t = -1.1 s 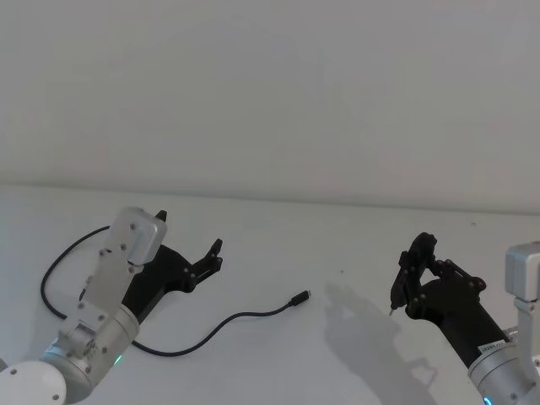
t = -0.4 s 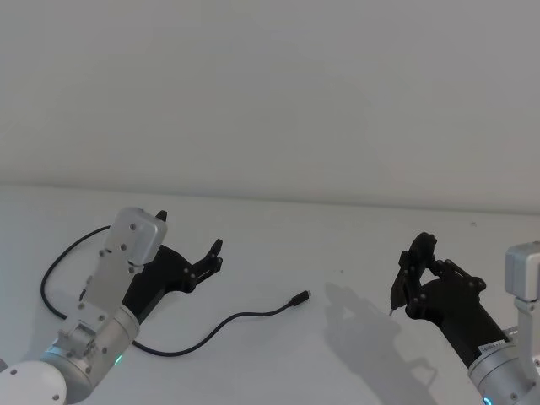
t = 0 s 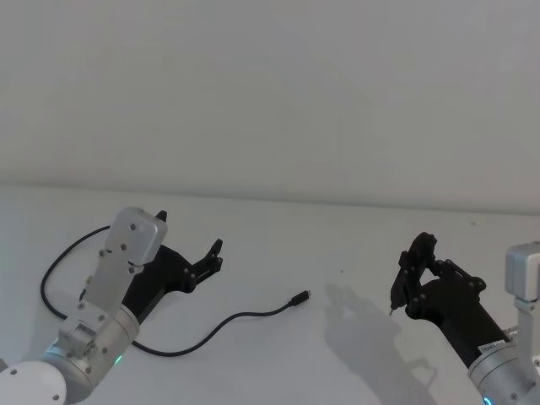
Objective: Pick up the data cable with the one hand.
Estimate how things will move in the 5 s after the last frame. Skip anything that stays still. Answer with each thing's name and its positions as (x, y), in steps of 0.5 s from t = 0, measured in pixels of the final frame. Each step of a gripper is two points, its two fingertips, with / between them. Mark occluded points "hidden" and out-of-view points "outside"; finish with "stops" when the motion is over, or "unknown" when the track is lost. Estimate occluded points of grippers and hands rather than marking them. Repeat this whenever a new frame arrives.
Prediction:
black test pen: (411, 272) (411, 272) (411, 272) (411, 272) (411, 272) (411, 272) (411, 272) (411, 272) (411, 271) (400, 265) (371, 255)
robot's left gripper: (161, 206)/(214, 235) (161, 205)/(214, 234) (189, 202)/(238, 233) (217, 218)/(258, 253) (227, 251)/(260, 290) (223, 264)/(255, 305) (226, 274)/(257, 315) (220, 291)/(252, 331) (216, 297)/(245, 331) (221, 306)/(235, 323) (224, 314)/(226, 317)
robot's right gripper: (400, 251)/(416, 247) (400, 251)/(416, 247) (400, 251)/(416, 247) (400, 251)/(416, 247) (400, 251)/(416, 247) (400, 251)/(416, 247) (400, 251)/(416, 247) (400, 251)/(416, 247) (400, 251)/(416, 247) (394, 247)/(409, 242) (361, 234)/(376, 229)

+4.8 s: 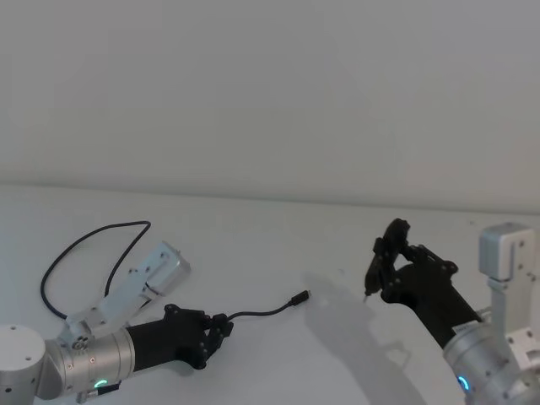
black test pen: (385, 257) (351, 254) (325, 256) (311, 250) (310, 245) stops
robot's right gripper: (373, 238)/(389, 233) (339, 236)/(354, 231) (311, 239)/(325, 233) (299, 232)/(312, 226) (297, 228)/(310, 221) stops

